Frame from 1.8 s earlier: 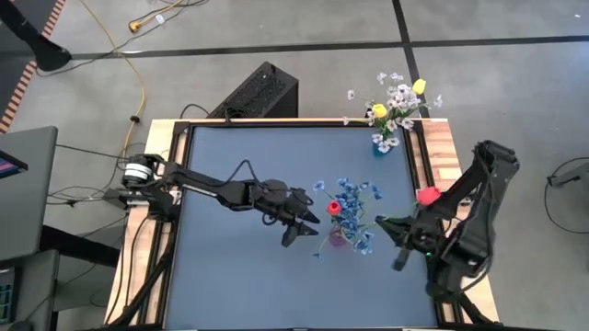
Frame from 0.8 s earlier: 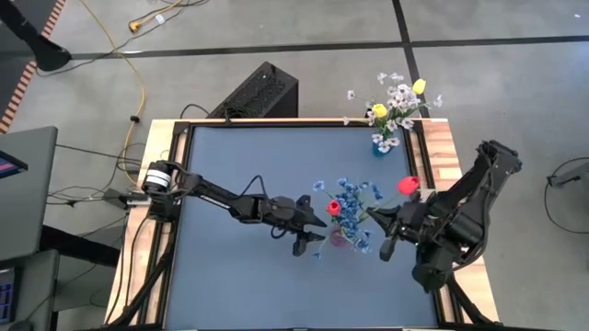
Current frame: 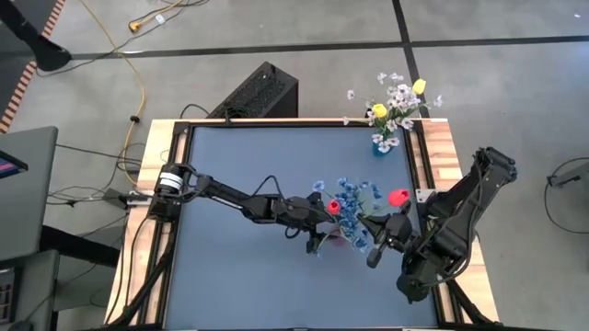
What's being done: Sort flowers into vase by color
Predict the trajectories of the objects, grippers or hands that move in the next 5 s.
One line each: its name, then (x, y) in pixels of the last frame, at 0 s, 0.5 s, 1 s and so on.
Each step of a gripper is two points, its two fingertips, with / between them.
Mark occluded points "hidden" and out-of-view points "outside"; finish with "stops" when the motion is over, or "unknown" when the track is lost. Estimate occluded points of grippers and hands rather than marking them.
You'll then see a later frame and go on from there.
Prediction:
red tulip: (380, 209) (381, 209) (376, 217) (376, 218) (376, 219) (380, 211) (380, 210) (380, 204) (396, 197) (394, 203) (393, 205)
red tulip: (335, 214) (334, 214) (333, 214) (339, 224) (344, 233) stops
robot's right gripper: (357, 215)/(358, 214) (358, 212)/(358, 212) (353, 220)/(354, 219) (353, 231)/(353, 231) (355, 229)/(356, 228) (362, 217)/(363, 216) (363, 221)/(363, 220) (365, 214)/(365, 213) (379, 206)/(379, 205) (371, 218)/(372, 217) (375, 215)/(375, 214)

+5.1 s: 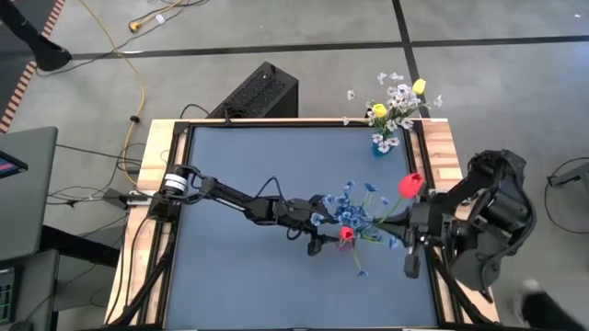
red tulip: (394, 205) (388, 216) (384, 224) (386, 218) (385, 217) (374, 226) (374, 225) (370, 223) (363, 220) stops
blue flowers: (353, 218) (353, 217) (353, 217) (351, 216) (351, 215) (351, 215) (355, 215) (366, 214) (363, 214) (365, 215) (368, 215)
robot's right gripper: (373, 220)/(373, 219) (359, 227)/(359, 226) (363, 227)/(363, 227) (360, 225)/(361, 224) (363, 223)/(363, 222) (357, 227)/(357, 226) (356, 225)/(357, 224) (353, 222)/(354, 222) stops

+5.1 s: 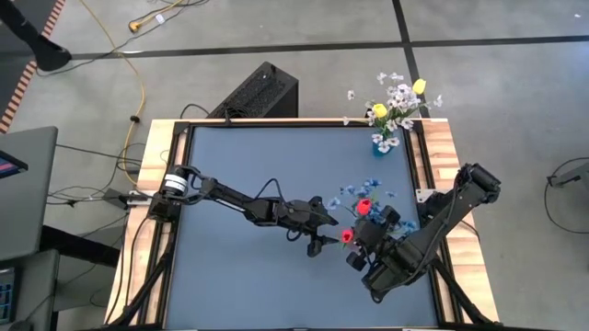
red tulip: (360, 220) (363, 228) (367, 236) (370, 245) stops
robot's left gripper: (338, 225)/(339, 241) (338, 225)/(339, 241) (338, 225)/(339, 241) (338, 225)/(338, 241) (308, 211)/(308, 228) (280, 171)/(283, 190) (238, 145)/(244, 164) (211, 154)/(216, 169) (207, 162)/(211, 177) (225, 176)/(228, 189) (231, 180)/(234, 191)
robot's right gripper: (352, 226)/(355, 222) (357, 228)/(365, 217) (364, 237)/(371, 222) (383, 248)/(387, 233) (401, 231)/(402, 218) (396, 197)/(397, 182) (378, 179)/(380, 167) (367, 162)/(368, 156) (370, 169)/(370, 169) (363, 178)/(363, 178) (363, 185)/(363, 185)

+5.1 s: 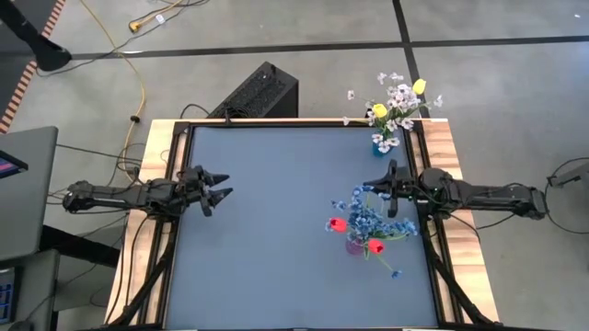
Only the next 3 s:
robot's left gripper: (230, 179)/(234, 190) (230, 178)/(234, 191) (230, 178)/(234, 191) (232, 184)/(234, 198) (233, 190)/(234, 204) stops

